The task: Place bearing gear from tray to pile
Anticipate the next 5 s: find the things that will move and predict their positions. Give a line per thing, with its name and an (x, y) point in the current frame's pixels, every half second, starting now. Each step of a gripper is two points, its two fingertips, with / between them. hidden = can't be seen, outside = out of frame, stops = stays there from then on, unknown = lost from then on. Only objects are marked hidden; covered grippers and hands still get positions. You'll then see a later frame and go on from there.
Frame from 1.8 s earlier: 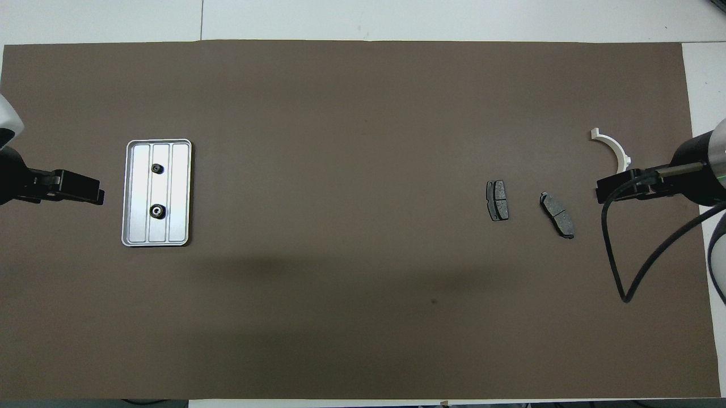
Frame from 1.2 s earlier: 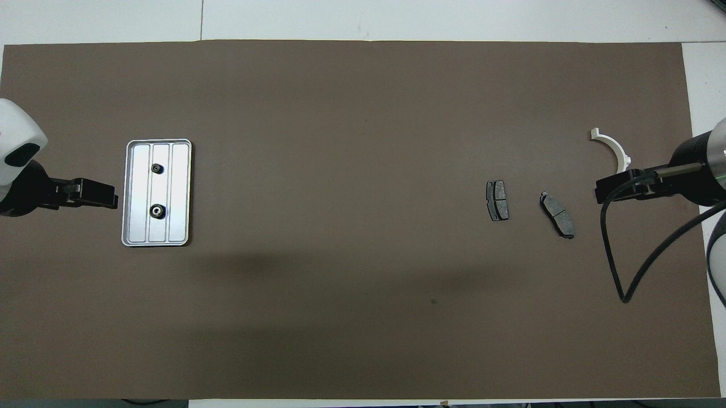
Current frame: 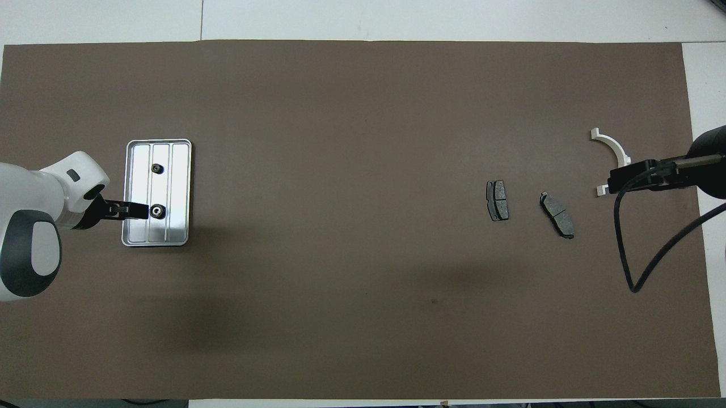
large black bearing gear: (158, 211) (158, 211) (158, 211) (158, 211) (158, 211) (158, 211) (171, 206) (203, 196) (235, 185) (296, 194) hidden
robot's left gripper: (141, 212)/(102, 211) (151, 209)/(113, 208) (160, 212)/(124, 211) (170, 214)/(133, 212) (171, 214)/(135, 213) (172, 215)/(139, 213) (163, 213)/(149, 212) (151, 199)/(135, 198) (203, 185)/(187, 186) (327, 198)/(312, 200) (345, 190)/(331, 192)
robot's right gripper: (678, 180)/(614, 185) (675, 180)/(611, 185) (676, 180)/(612, 185) (677, 180)/(613, 186) (666, 179)/(603, 184) (631, 180)/(575, 182) (597, 178)/(548, 177) (579, 174)/(533, 169) stops

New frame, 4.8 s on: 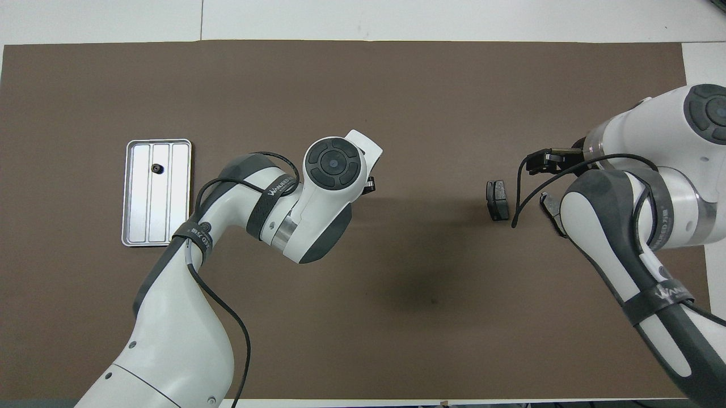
robot's left gripper: (347, 192)/(333, 195) (346, 193)/(332, 195) (349, 200)/(335, 202) (348, 201)/(333, 203) (355, 188)/(315, 193) (273, 142)/(228, 146) (178, 143)/(133, 144) (150, 156)/(106, 155) (161, 165)/(124, 163) (164, 164)/(127, 161) (167, 164)/(130, 161)
robot's right gripper: (579, 174)/(533, 169) (579, 174)/(534, 169) (579, 174)/(534, 169) (579, 174)/(534, 169) (579, 174)/(534, 169) (525, 186)/(481, 175) (453, 206)/(410, 191) (390, 222)/(347, 206) (363, 216)/(322, 199) (353, 207)/(317, 190) (364, 196)/(329, 178)

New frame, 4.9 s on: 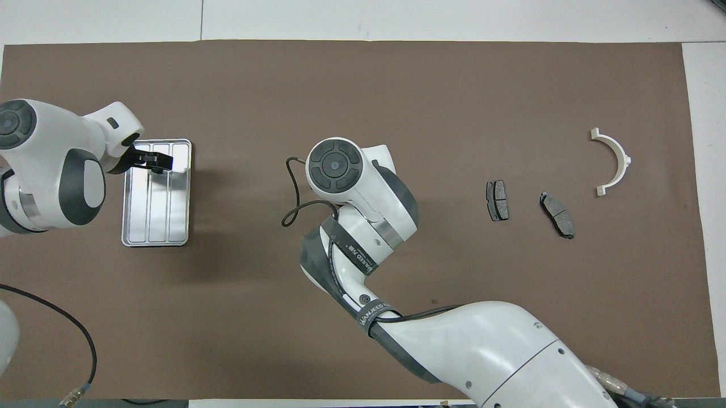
small black bearing gear: (158, 169) (158, 169) (158, 169) (156, 167) (143, 149) (137, 130) (138, 123) (188, 137) (281, 173) hidden hidden
robot's left gripper: (166, 164)/(129, 161) (171, 168)/(135, 165) (170, 168)/(138, 166) (162, 166)/(152, 166) (142, 153)/(131, 152) (138, 135)/(128, 137) (142, 131)/(131, 133) (210, 153)/(199, 153) (290, 187)/(279, 188) (341, 220)/(331, 220) (342, 221)/(332, 222)
robot's right gripper: (365, 194)/(330, 176) (363, 200)/(328, 182) (355, 209)/(320, 193) (358, 207)/(326, 193) (350, 203)/(331, 195) (347, 202)/(334, 196) (376, 178)/(363, 173) (465, 145)/(447, 143) (556, 125)/(538, 127) (565, 140)/(549, 141) (576, 142)/(561, 143)

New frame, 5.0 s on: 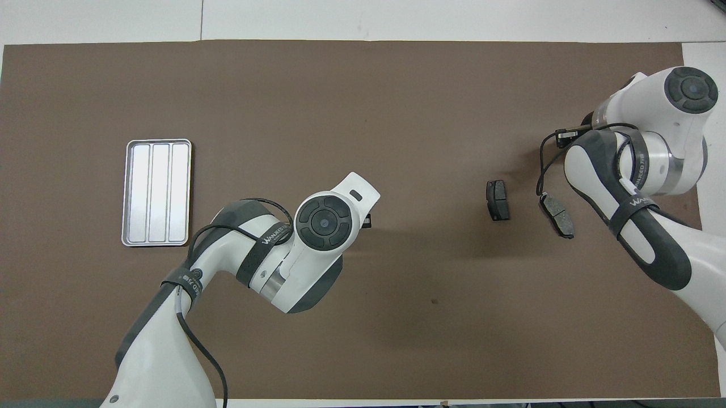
robot's left gripper: (343, 221)/(332, 222) (342, 219)/(332, 220) (340, 219)/(331, 220) (339, 219)/(329, 220) (351, 215)/(316, 218) (311, 150)/(268, 163) (177, 109)/(130, 126) (109, 127)/(53, 135) (105, 179)/(46, 181) (98, 183)/(37, 185) (100, 183)/(40, 184)
robot's right gripper: (577, 142)/(562, 143) (571, 141)/(556, 142) (570, 140)/(555, 141) (582, 136)/(543, 139) (589, 132)/(546, 138) (577, 143)/(529, 144) (483, 180)/(436, 168) (419, 220)/(375, 201) (384, 238)/(343, 219) (373, 239)/(335, 222) (361, 227)/(325, 210)

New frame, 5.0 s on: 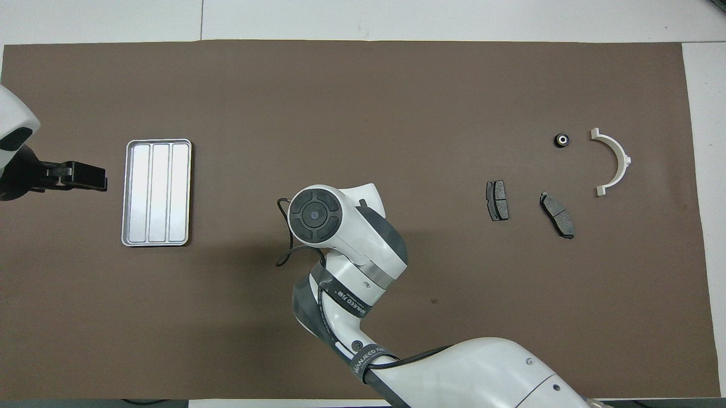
robot's left gripper: (100, 183)/(40, 185) (93, 197)/(32, 198) (88, 199)/(25, 199) (88, 201)/(25, 201) (95, 201)/(34, 201) stops
robot's right gripper: (360, 227)/(324, 210) (357, 223)/(322, 207) (356, 221)/(321, 205) (356, 224)/(321, 208) (348, 219)/(330, 211) (343, 217)/(334, 213) (345, 217)/(336, 212) (382, 186)/(372, 182) (466, 156)/(454, 155) (530, 139)/(518, 140) (547, 142)/(536, 142)

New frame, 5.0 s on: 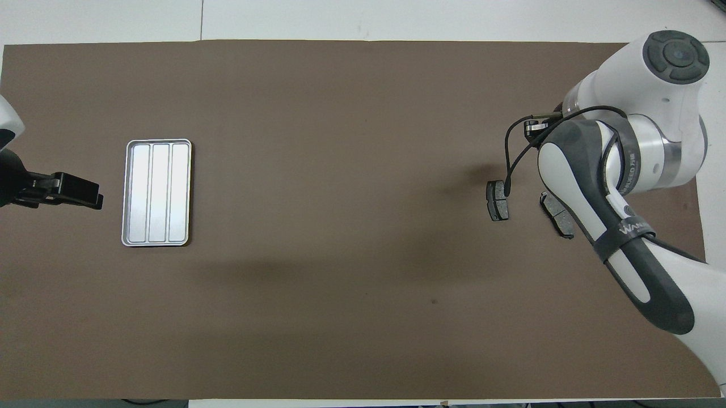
robot's right gripper: (547, 141)/(536, 141) (542, 150)/(532, 150) (534, 151)/(525, 151) (535, 151)/(523, 150) (551, 149)/(513, 148) (552, 147)/(514, 146) (553, 146)/(514, 146) (568, 145)/(526, 146) (610, 157)/(558, 159) (643, 185)/(582, 190) (658, 202)/(594, 207)

